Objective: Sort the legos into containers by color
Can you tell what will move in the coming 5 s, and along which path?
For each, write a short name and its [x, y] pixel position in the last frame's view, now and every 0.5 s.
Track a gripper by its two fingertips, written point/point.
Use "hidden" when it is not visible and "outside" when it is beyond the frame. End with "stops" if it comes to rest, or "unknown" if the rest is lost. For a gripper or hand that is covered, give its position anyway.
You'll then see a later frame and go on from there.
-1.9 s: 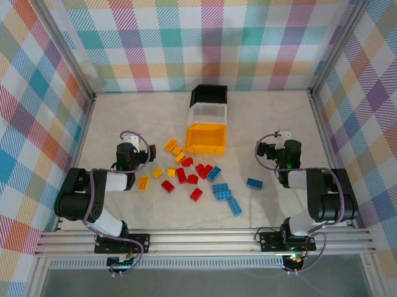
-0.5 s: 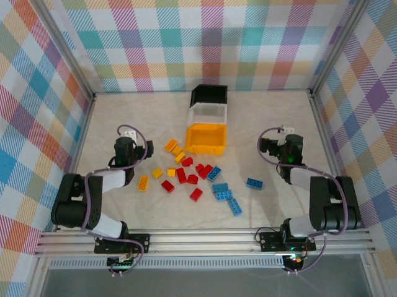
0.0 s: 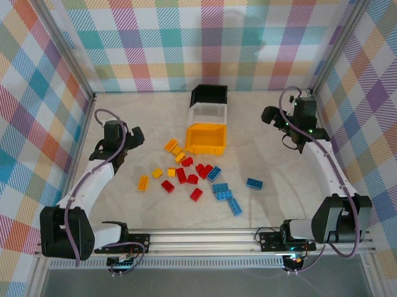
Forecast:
black, white and yellow joined bins: [207, 120] [207, 120] [207, 120] [207, 125] [207, 126] [208, 126] [208, 126] [206, 130] [204, 133] [208, 129] [211, 129]
small red brick: [200, 168] [200, 168] [200, 168] [200, 168] [202, 168] [206, 168] [210, 168] [219, 170] [229, 172] [233, 169] [234, 169]
long red brick: [206, 171] [206, 171] [206, 171] [206, 171] [207, 172] [210, 173] [212, 174] [218, 178] [224, 182] stops
long blue brick: [214, 174] [214, 174] [214, 174] [214, 174] [215, 175] [217, 176] [219, 178] [224, 183] [229, 188] stops
long blue brick: [220, 187] [220, 187] [220, 187] [220, 187] [220, 187] [220, 187] [220, 188] [223, 192] [225, 196] stops
long blue brick: [224, 196] [224, 196] [224, 196] [224, 196] [224, 196] [224, 196] [224, 196] [226, 199] [228, 203] stops
robot's left gripper: [114, 141]/[136, 132] [135, 156]/[156, 151] [136, 161]/[157, 156] [137, 163]/[157, 157] [139, 165]/[159, 158] [139, 160]/[159, 153] [141, 158]/[161, 152] [137, 163]/[158, 156] [138, 164]/[159, 158] stops
robot's right gripper: [266, 113]/[286, 121] [224, 142]/[245, 147] [220, 140]/[228, 141] [228, 140]/[230, 140] [237, 139]/[244, 133] [229, 131]/[246, 130] [229, 147]/[241, 158] [227, 150]/[235, 159] [240, 149]/[242, 151] [248, 136]/[250, 137] [247, 135]/[258, 136]

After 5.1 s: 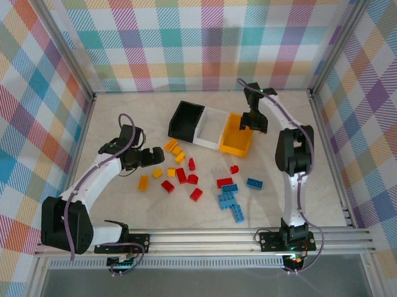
small red brick: [234, 169] [234, 169] [234, 169] [233, 169] [234, 167] [232, 141] [237, 139] [235, 144] stops
robot's left gripper: [139, 163]/[160, 158] [143, 161]/[164, 156] [142, 168]/[162, 163] [141, 172]/[161, 167] [140, 174]/[160, 167] [142, 172]/[162, 165] [141, 173]/[161, 167] [146, 176]/[166, 170] [159, 175]/[179, 172] stops
robot's right gripper: [245, 130]/[259, 132] [229, 156]/[245, 156] [226, 171]/[241, 169] [226, 170]/[237, 168] [231, 169]/[237, 168] [227, 135]/[233, 135] [233, 140]/[241, 140] [234, 141]/[250, 141] [245, 178]/[267, 182] [243, 181]/[263, 185] [245, 180]/[258, 184]

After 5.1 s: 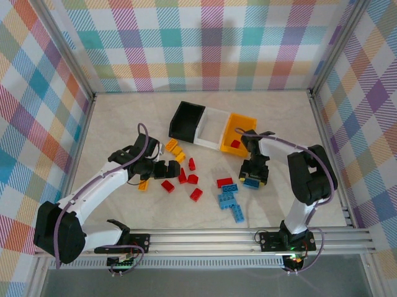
long blue brick: [251, 183] [237, 148] [216, 131] [210, 136] stops
long blue brick: [230, 189] [230, 189] [230, 189] [230, 189] [230, 189] [230, 189] [231, 188] [232, 188] [232, 183] [225, 154] [210, 125]
robot's right gripper: [245, 180]/[258, 183] [227, 131]/[239, 136] [210, 119]/[221, 124] [209, 118]/[223, 125] [221, 176]/[241, 177] [221, 189]/[240, 188] [219, 186]/[237, 183] [221, 186]/[238, 184] [226, 185]/[240, 182] [216, 137]/[230, 137] [205, 123]/[222, 123]

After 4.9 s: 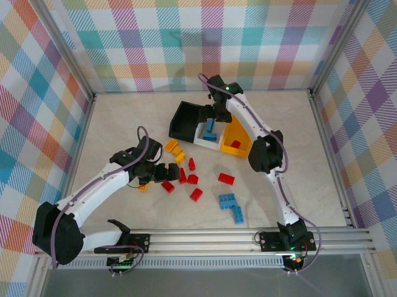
long red brick: [226, 179] [226, 179] [226, 179] [226, 179] [227, 179] [227, 166] [231, 148] [238, 132] stops
robot's left gripper: [155, 179]/[176, 176] [173, 181]/[194, 183] [193, 174]/[213, 180] [174, 183]/[195, 190] [169, 187]/[190, 194] [167, 190]/[188, 197] [179, 193]/[197, 200] [187, 192]/[201, 198] [195, 194]/[199, 196] [217, 170]/[222, 172] [232, 142]/[237, 143]
robot's right gripper: [204, 121]/[221, 121] [227, 149]/[245, 150] [234, 174]/[251, 180] [220, 173]/[237, 179] [221, 175]/[236, 180] [221, 172]/[234, 177] [236, 124]/[248, 131] [235, 127]/[250, 135] [244, 143]/[260, 152] [248, 171]/[264, 180] [249, 179]/[263, 188]

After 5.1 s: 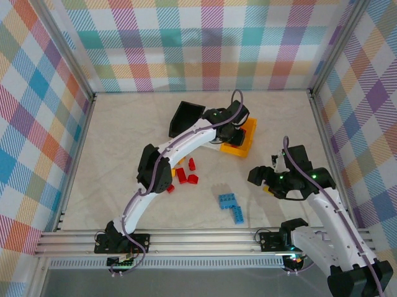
long blue brick: [238, 215] [238, 215] [238, 215] [238, 215] [239, 214] [231, 192] [217, 151] [215, 131] stops
long yellow brick: hidden [143, 183] [143, 183] [143, 183] [143, 183] [143, 183] [143, 183] [143, 183] [143, 183] [143, 183] [147, 155]
robot's left gripper: [234, 140]/[239, 141] [231, 137]/[241, 140] [226, 132]/[240, 135] [182, 135]/[198, 136] [155, 154]/[172, 152] [146, 164]/[163, 161] [139, 174]/[157, 170] [134, 184]/[151, 179] [136, 186]/[151, 183] [139, 185]/[147, 184] [142, 167]/[148, 166]
robot's right gripper: [249, 179]/[263, 188] [248, 181]/[262, 190] [241, 194]/[258, 199] [231, 213]/[248, 211] [233, 212]/[242, 211] [234, 201]/[242, 200] [208, 129]/[214, 130] [210, 115]/[220, 118] [214, 124]/[227, 128] [216, 139]/[229, 142] [220, 149]/[233, 154]

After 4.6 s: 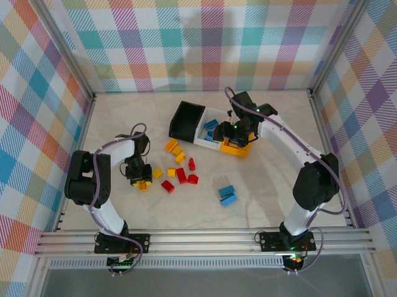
long yellow brick: [143, 183] [149, 148] [174, 119] [191, 121] [193, 123] stops
small yellow brick: [158, 173] [158, 173] [158, 173] [158, 173] [158, 173] [158, 173] [157, 173] [155, 174] [153, 173] [163, 149] [183, 119]
robot's left gripper: [140, 185]/[147, 184] [143, 161]/[150, 159] [173, 115]/[178, 112] [188, 118]/[195, 114] [177, 123]/[189, 118] [149, 167]/[163, 167] [149, 169]/[162, 169] [149, 174]/[162, 175] [150, 175]/[157, 175] [159, 156]/[164, 155] [180, 117]/[186, 114]
robot's right gripper: [216, 139]/[230, 143] [220, 151]/[233, 155] [222, 154]/[235, 159] [224, 155]/[237, 161] [227, 160]/[241, 166] [216, 162]/[229, 167] [214, 163]/[228, 169] [213, 162]/[227, 167] [213, 164]/[227, 169] [216, 163]/[231, 168] [225, 165]/[239, 170]

